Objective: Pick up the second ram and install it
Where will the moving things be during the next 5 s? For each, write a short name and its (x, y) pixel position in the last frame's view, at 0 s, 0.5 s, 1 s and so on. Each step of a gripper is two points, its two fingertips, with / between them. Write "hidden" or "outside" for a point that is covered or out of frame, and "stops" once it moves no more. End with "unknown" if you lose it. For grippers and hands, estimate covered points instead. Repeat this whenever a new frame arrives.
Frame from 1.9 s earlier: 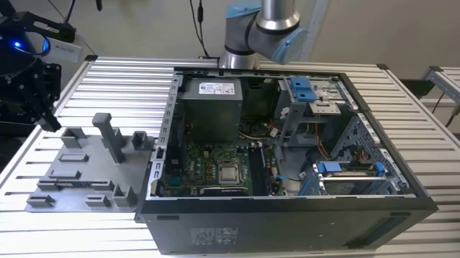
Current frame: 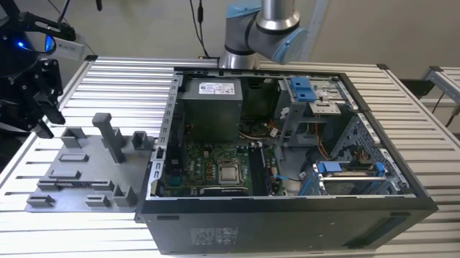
gripper: (58, 123)/(49, 135) (59, 121)/(47, 137) (62, 123)/(49, 140) (64, 125)/(52, 142) (65, 126)/(54, 143) (65, 126)/(54, 143) (66, 127)/(55, 144) (67, 129)/(56, 146) (69, 132)/(58, 149) (71, 135)/(60, 152) (71, 137)/(61, 154)

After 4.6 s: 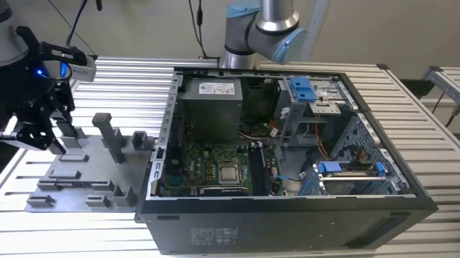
gripper: (71, 136)/(61, 152) (71, 138)/(61, 154) (72, 141)/(62, 157) (72, 144)/(63, 160) (72, 147)/(62, 163) (72, 150)/(63, 166) (73, 152)/(64, 168) (73, 154)/(64, 170) stops

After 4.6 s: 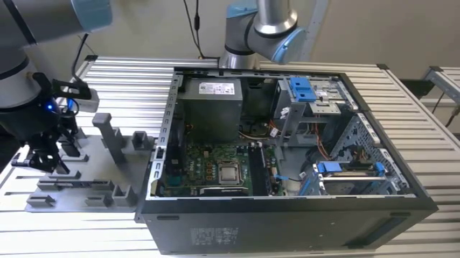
gripper: (74, 155)/(65, 171) (74, 158)/(65, 174) (74, 162)/(65, 179) (74, 167)/(66, 184) (75, 171)/(67, 187) (76, 173)/(68, 189) (76, 174)/(69, 191) (76, 175)/(69, 191) (76, 175)/(69, 191) (75, 178)/(71, 188) (74, 182)/(73, 184)

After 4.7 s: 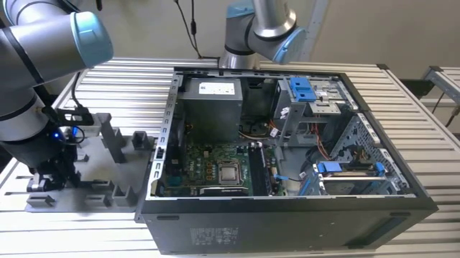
RAM stick: (75, 184) (75, 184) (75, 184) (75, 184) (75, 184) (73, 182) (71, 180) (69, 178) (68, 176) (66, 174) (65, 172)
gripper: (75, 180)/(72, 186) (74, 182)/(73, 184) (74, 182)/(73, 184) (74, 182)/(73, 184) (73, 182)/(73, 183) (72, 180)/(71, 181) (70, 177)/(69, 179) (68, 176)/(68, 177) (67, 174)/(66, 176) (65, 172)/(65, 174) (63, 169)/(63, 171)

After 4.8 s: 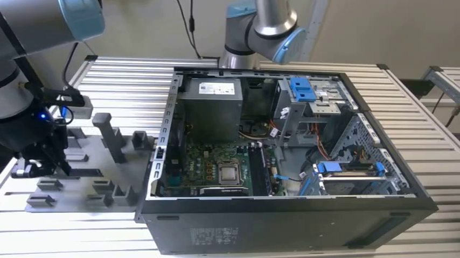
RAM stick: (65, 173) (64, 171) (62, 168) (61, 166) (60, 164) (58, 162) (56, 160) (55, 158) (53, 155) (51, 153) (50, 151)
gripper: (64, 170)/(63, 172) (62, 168)/(61, 170) (61, 166)/(60, 167) (59, 164)/(58, 165) (58, 162)/(57, 164) (56, 160)/(55, 162) (54, 158)/(53, 160) (52, 155)/(51, 157) (50, 152)/(49, 154) (48, 150)/(47, 152) (47, 148)/(46, 150)

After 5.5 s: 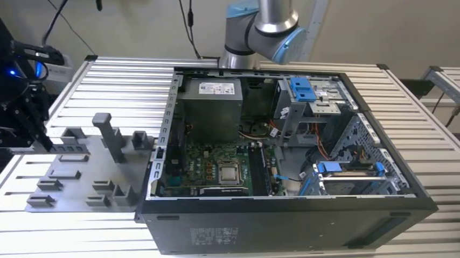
RAM stick: (48, 149) (46, 146) (44, 143) (42, 141) (39, 138) (37, 135) (35, 132) (32, 128) (29, 124) (26, 120) (23, 116)
gripper: (46, 147)/(45, 149) (43, 144)/(42, 146) (41, 141)/(40, 143) (39, 138)/(38, 140) (37, 135)/(35, 137) (34, 132)/(33, 134) (32, 129)/(30, 131) (29, 125)/(27, 127) (25, 120)/(24, 122) (22, 116)/(20, 118) (18, 112)/(17, 114)

